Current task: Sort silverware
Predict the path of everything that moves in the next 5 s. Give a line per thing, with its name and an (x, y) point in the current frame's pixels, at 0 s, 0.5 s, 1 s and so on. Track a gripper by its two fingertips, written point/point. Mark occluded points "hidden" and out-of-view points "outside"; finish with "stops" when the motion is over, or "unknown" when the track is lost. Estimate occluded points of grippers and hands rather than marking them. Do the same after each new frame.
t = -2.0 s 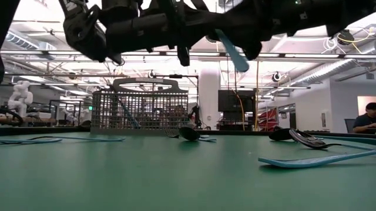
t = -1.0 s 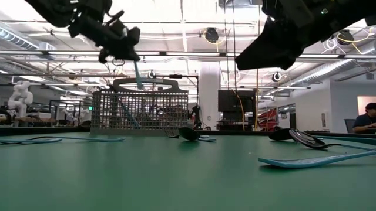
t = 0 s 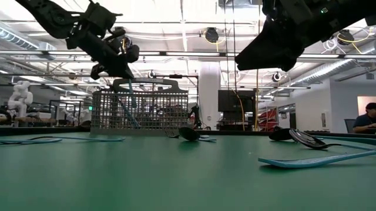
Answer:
teal-handled utensil: (130, 85) (134, 96) (135, 105) stops
teal-handled fork: (63, 139) (63, 139) (63, 139) (63, 139) (63, 139) (63, 139) (63, 139) (63, 139) (63, 139) (63, 139) (76, 123)
robot's left gripper: (134, 77)/(134, 77) (137, 77)/(139, 76) (138, 60)/(145, 55) (116, 15)/(122, 8) (145, 28)/(146, 18) (151, 57)/(151, 46) (158, 74)/(157, 70) (74, 102)/(69, 100) (70, 125)/(64, 124) (67, 139)/(62, 139) (67, 143)/(64, 144)
robot's right gripper: (236, 62)/(238, 68) (236, 62)/(239, 69) (236, 62)/(239, 69) (235, 61)/(238, 68) (231, 38)/(232, 52) (270, 47)/(268, 67) (298, 9)/(296, 28) (298, 28)/(297, 39) stops

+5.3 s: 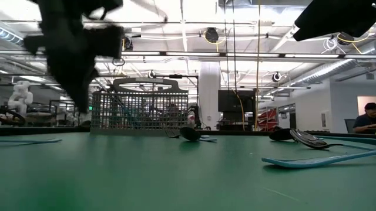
teal-handled fork: (84, 114) (106, 46) (117, 49) (136, 74) (151, 96) (153, 104) (154, 110) stops
robot's left gripper: (84, 114)/(84, 114) (123, 46)/(123, 45) (122, 52)/(122, 52) (138, 63)/(138, 63) (140, 82)/(140, 82) (143, 86)/(137, 88) (146, 78)/(140, 81) (151, 43)/(150, 46) (154, 35)/(151, 35) (156, 90)/(150, 94) (202, 71)/(197, 75)
robot's right gripper: (297, 27)/(296, 39) (297, 27)/(296, 39) (296, 27)/(295, 39) (298, 32)/(297, 42) (304, 37)/(302, 47) (304, 37)/(303, 47) (304, 37)/(302, 47) (276, 9)/(276, 26) (253, 34)/(257, 45) (261, 47)/(262, 57) (258, 48)/(260, 58)

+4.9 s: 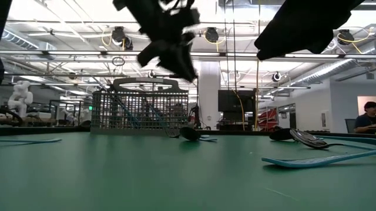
teal-handled fork: (189, 137) (189, 137) (189, 137) (189, 137) (189, 137) (184, 137) (174, 118) (166, 103) (159, 93) (153, 84) (149, 86)
robot's left gripper: (195, 79)/(191, 83) (197, 86)/(191, 91) (192, 112)/(183, 115) (183, 133)/(174, 135) (185, 136)/(176, 138) (174, 137)/(173, 137) (163, 124)/(163, 124) (166, 97)/(165, 97) (154, 53)/(154, 53) (142, 67)/(142, 68) (137, 86)/(137, 86)
robot's right gripper: (259, 48)/(261, 58) (258, 51)/(260, 60) (270, 63)/(270, 69) (276, 69)/(276, 74) (276, 69)/(276, 74) (275, 68)/(275, 73) (276, 68)/(275, 73) (276, 68)/(275, 73) (277, 70)/(276, 74) (277, 71)/(277, 75) (282, 74)/(281, 77)

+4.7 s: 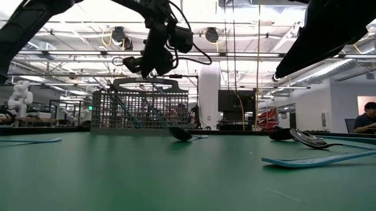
teal-handled fork: (150, 80) (149, 90) (148, 100) (149, 103) stops
robot's left gripper: (144, 76)/(144, 76) (140, 88)/(139, 88) (147, 87)/(141, 89) (157, 67)/(153, 71) (169, 33)/(166, 28) (181, 22)/(177, 15) (216, 28)/(212, 20) (287, 41)/(296, 25) (355, 100)/outside (352, 131)/outside (345, 166)/outside
robot's right gripper: (279, 73)/(278, 76) (282, 74)/(281, 77) (282, 74)/(281, 77) (279, 72)/(279, 76) (264, 41)/(265, 49) (289, 8)/(293, 10) (302, 7)/(305, 12) (330, 57)/(330, 57) (337, 68)/(337, 68) (344, 68)/(344, 68) (340, 67)/(340, 67)

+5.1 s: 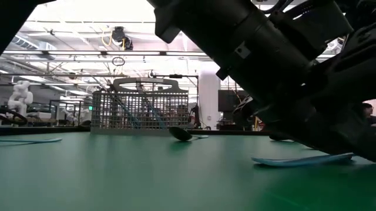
teal-handled fork: (334, 158) (308, 151) (238, 97) (222, 69) (206, 40) (187, 21) (174, 35) (161, 54) (161, 54) (161, 54) (161, 50)
teal-handled fork: (334, 144) (330, 144) (291, 127) (287, 133) (284, 138) (281, 142) stops
robot's left gripper: (343, 168)/(372, 173) (330, 163)/(331, 164) (238, 103)/(238, 103) (164, 104)/(164, 103) (171, 84)/(170, 83) (193, 25)/(194, 25) (176, 34)/(176, 33) (163, 57)/(163, 56) (157, 69)/(158, 69) (158, 69)/(159, 69) (164, 45)/(165, 45)
robot's right gripper: (340, 67)/(340, 67) (341, 67)/(341, 67) (339, 66)/(339, 66) (340, 66)/(340, 66) (342, 66)/(342, 66) (344, 64)/(344, 64) (326, 51)/(326, 51) (319, 46)/(319, 46) stops

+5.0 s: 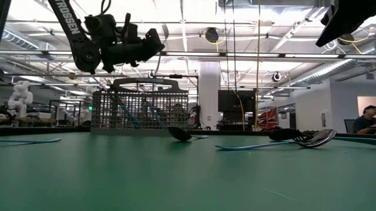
teal-handled fork: (161, 50) (162, 66) (163, 67) (177, 19) (152, 2) (150, 2) (151, 2) (167, 4) (197, 11) (206, 18) (206, 19)
robot's left gripper: (164, 45)/(165, 45) (165, 62)/(165, 62) (166, 66)/(167, 66) (185, 4)/(185, 3) outside outside outside outside outside outside (198, 2)/(198, 2)
robot's right gripper: (319, 46)/(319, 46) (318, 45)/(318, 45) (318, 45)/(318, 45) (277, 10)/(277, 10) outside outside outside outside outside outside outside

